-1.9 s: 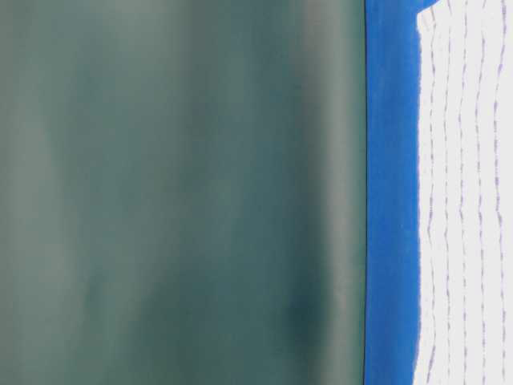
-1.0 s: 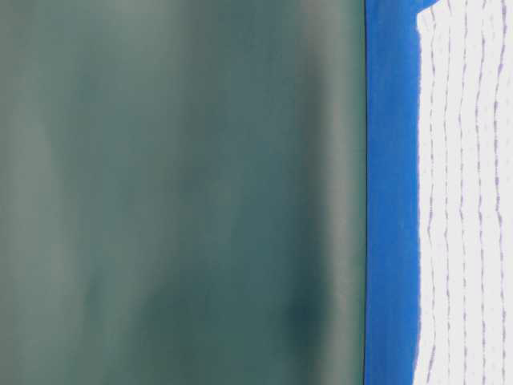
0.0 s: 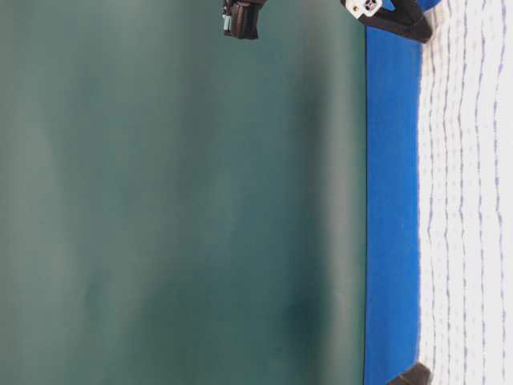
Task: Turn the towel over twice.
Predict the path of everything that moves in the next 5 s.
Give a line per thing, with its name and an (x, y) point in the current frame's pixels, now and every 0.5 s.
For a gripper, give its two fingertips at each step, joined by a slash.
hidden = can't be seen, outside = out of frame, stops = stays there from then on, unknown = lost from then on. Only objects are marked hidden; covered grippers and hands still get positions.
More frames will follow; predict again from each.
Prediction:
blue-striped white towel: (497, 202) (475, 203) (453, 204) (340, 205) (272, 201) (318, 195) (432, 197) (473, 198) (497, 199) stops
right gripper: (426, 41)/(430, 34) (387, 41)/(392, 34) (349, 41)/(354, 34) (226, 41)/(231, 34) (151, 35)/(156, 28) (151, 26)/(157, 18) outside outside outside outside outside
left gripper: (420, 364)/(430, 371) (367, 361)/(375, 367) (313, 359)/(320, 363) (201, 359)/(208, 363) (139, 359)/(146, 364) (150, 359)/(157, 364) outside outside outside outside outside

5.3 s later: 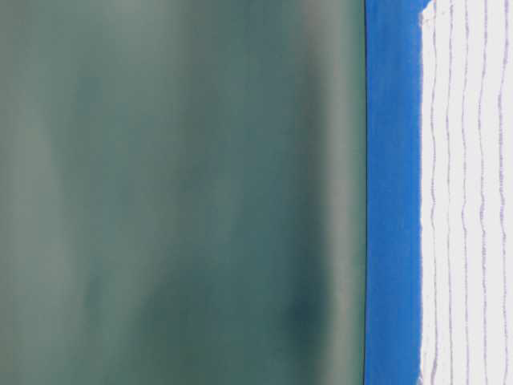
blue-striped white towel: (497, 199) (497, 199) (497, 199) (497, 199) (497, 199) (497, 199) (481, 199) (405, 202) (329, 204) (280, 207) (389, 204)
right gripper: outside outside outside (364, 20)/(371, 12) (423, 30)/(429, 22) (424, 27)/(428, 19) (404, 27)/(408, 19) (309, 24)/(313, 17) (214, 22)/(218, 14) (158, 16)/(163, 9) outside
left gripper: outside outside outside outside (428, 363)/(439, 370) (421, 361)/(430, 369) (400, 366)/(408, 372) (303, 364)/(311, 370) (206, 362)/(214, 368) (152, 363)/(159, 367) outside

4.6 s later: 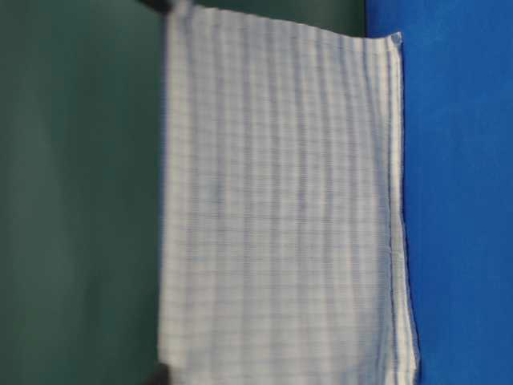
blue-striped white towel: (285, 208) (402, 203) (484, 201) (495, 201) stops

